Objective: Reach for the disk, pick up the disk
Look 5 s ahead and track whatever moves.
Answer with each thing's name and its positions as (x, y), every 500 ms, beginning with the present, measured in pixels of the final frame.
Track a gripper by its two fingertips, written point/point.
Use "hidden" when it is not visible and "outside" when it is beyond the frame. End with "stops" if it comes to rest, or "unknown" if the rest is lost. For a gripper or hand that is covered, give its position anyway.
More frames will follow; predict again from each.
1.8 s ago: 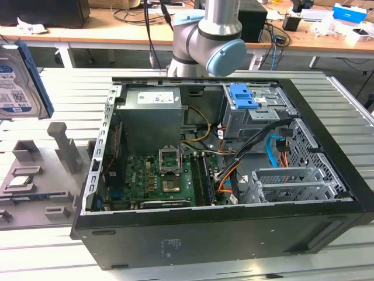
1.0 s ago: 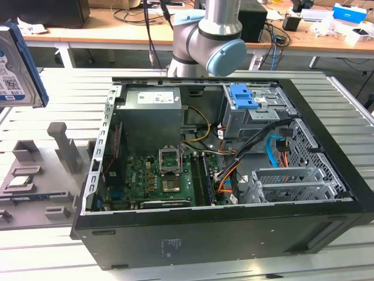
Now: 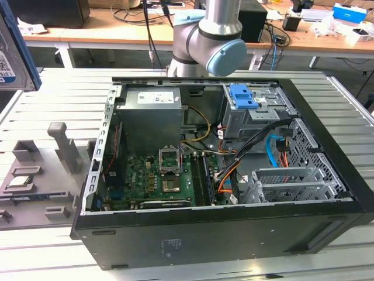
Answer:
hard disk in blue caddy: (0, 50) (0, 42) (0, 36) (0, 32) (1, 31) (7, 31) (17, 31) (27, 30) (41, 30) (55, 30) (67, 29)
gripper: outside outside outside outside outside outside outside (2, 3)/outside (14, 3)/(6, 9) (33, 3)/(26, 9) (45, 3)/(38, 9)

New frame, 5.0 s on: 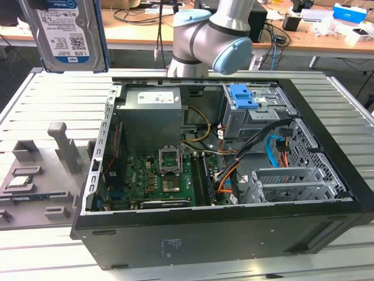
hard disk in blue caddy: (67, 29) (84, 29) (101, 29) (118, 28) (134, 29) (142, 31) (150, 33) (157, 35) (171, 40) (182, 43) (189, 46)
gripper: (45, 3)/(38, 9) (75, 3)/(70, 9) (94, 4)/(91, 9) (105, 4)/(102, 9) (117, 3)/(115, 9) (126, 7)/(125, 12) (133, 10)/(132, 16) (142, 14)/(142, 20) (155, 18)/(154, 24) (166, 23)/(167, 29) (175, 26)/(176, 33)

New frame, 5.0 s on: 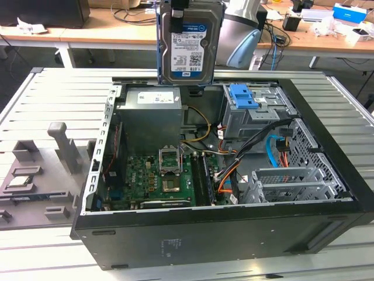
hard disk in blue caddy: (189, 46) (193, 48) (198, 50) (200, 53) (201, 56) (202, 60) (203, 62) (204, 65) (205, 68) (206, 71) (207, 74)
gripper: (175, 26)/(176, 33) (183, 30)/(185, 36) (184, 31)/(186, 38) (185, 35)/(186, 41) (186, 38)/(187, 45) (186, 41)/(188, 48) (187, 44)/(189, 51) (188, 46)/(190, 54) (189, 49)/(190, 57) (189, 51)/(191, 60) (190, 54)/(192, 63)

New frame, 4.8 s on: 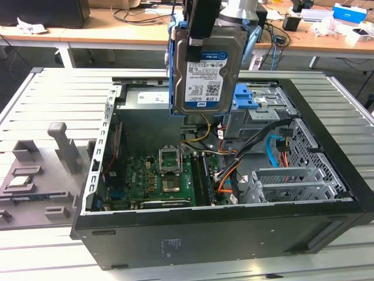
hard disk in blue caddy: (207, 73) (208, 76) (210, 79) (211, 82) (213, 87) (215, 94) (217, 99) (218, 104) (221, 112) (223, 118) (224, 122)
gripper: (190, 53)/(192, 62) (191, 56)/(193, 65) (191, 59)/(193, 68) (192, 63)/(194, 72) (193, 67)/(195, 77) (194, 72)/(196, 82) (196, 79)/(198, 91) (196, 83)/(199, 96) (198, 90)/(201, 104) (199, 96)/(202, 110) (200, 100)/(203, 115)

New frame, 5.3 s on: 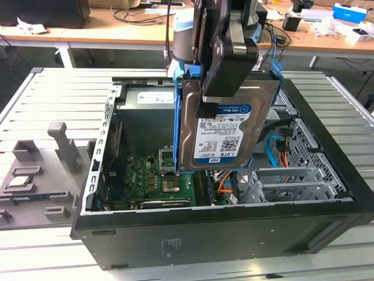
hard disk in blue caddy: (225, 125) (227, 127) (230, 128) (232, 130) (234, 132) (238, 135) (246, 137) (258, 137) (267, 138) (277, 138) (286, 139)
gripper: (201, 103)/(204, 118) (202, 107)/(205, 123) (204, 109)/(208, 125) (208, 109)/(211, 125) (210, 110)/(214, 126) (213, 112)/(218, 128) (221, 116)/(226, 132) (233, 116)/(239, 132) (246, 116)/(253, 132) (257, 117)/(264, 132) (264, 118)/(272, 133)

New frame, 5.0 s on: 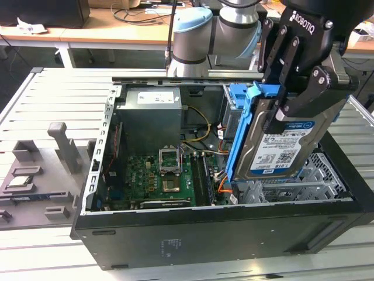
hard disk in blue caddy: (286, 139) (292, 140) (297, 140) (300, 140) (304, 141) (307, 142) (311, 142) (314, 142) (317, 142) (321, 143) (324, 144)
gripper: (264, 118)/(272, 133) (271, 119)/(279, 134) (275, 119)/(283, 135) (280, 120)/(288, 135) (284, 120)/(293, 135) (288, 120)/(297, 136) (292, 121)/(301, 136) (295, 121)/(304, 136) (298, 122)/(308, 137) (302, 122)/(312, 137) (306, 124)/(316, 139)

